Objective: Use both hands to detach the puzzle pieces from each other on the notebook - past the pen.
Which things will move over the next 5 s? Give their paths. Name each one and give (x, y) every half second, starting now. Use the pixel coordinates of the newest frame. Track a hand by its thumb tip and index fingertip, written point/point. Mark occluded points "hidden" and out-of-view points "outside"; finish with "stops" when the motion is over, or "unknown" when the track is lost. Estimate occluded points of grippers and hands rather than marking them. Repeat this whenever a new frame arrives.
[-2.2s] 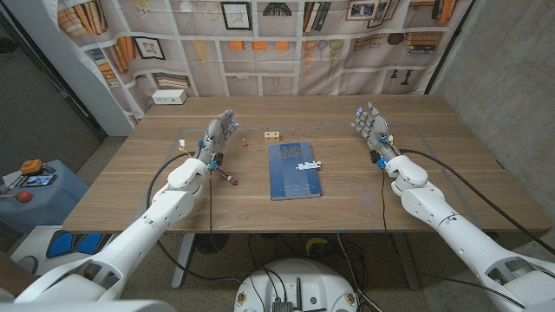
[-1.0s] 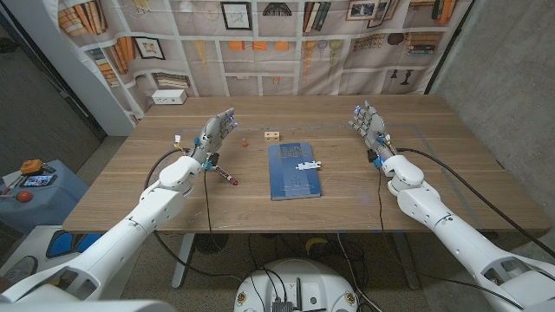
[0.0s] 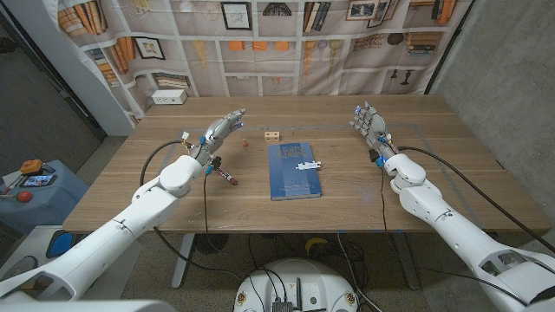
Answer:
left robot hand: (242, 125)/(245, 110) (249, 127)/(256, 115) (261, 129)/(265, 120) (270, 137)/(275, 128) (277, 145)/(281, 134) (284, 153)/(286, 142) (287, 162)/(292, 150) (291, 169)/(297, 156) (294, 173)/(301, 160) (297, 177)/(304, 164) (297, 179)/(304, 166)

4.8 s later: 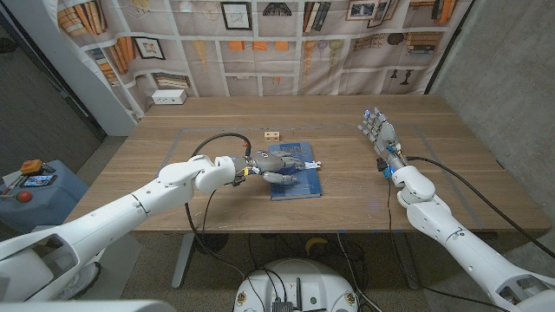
right robot hand: (359, 127)/(364, 115) (358, 125)/(364, 114) (357, 122)/(362, 110) (353, 121)/(355, 108) (347, 123)/(348, 108) (340, 127)/(342, 113) (334, 131)/(336, 117) (331, 138)/(333, 122) (330, 146)/(330, 128) (329, 154)/(328, 133) (326, 158)/(326, 137)

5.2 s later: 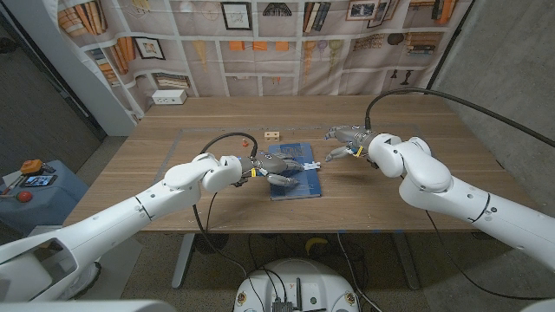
right robot hand: (325, 160)/(325, 138) (322, 165)/(320, 141) (321, 166)/(319, 144) (320, 168)/(318, 147) (319, 169)/(316, 151) (318, 170)/(315, 153) stops

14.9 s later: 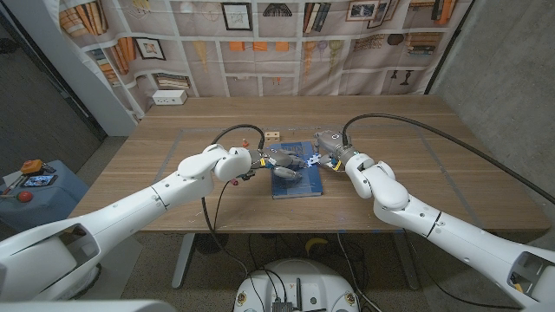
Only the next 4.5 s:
white puzzle piece: (317, 159) (317, 157) (319, 151) (323, 146) (330, 142) (337, 141) (342, 143) (344, 146) stops
right robot hand: (319, 160)/(317, 155) (319, 159)/(318, 153) (322, 153)/(321, 148) (326, 147)/(325, 142) (334, 144)/(332, 138) (341, 142)/(339, 137) (345, 144)/(343, 139) (348, 147)/(345, 142) (348, 150)/(347, 144) (349, 152)/(348, 142)

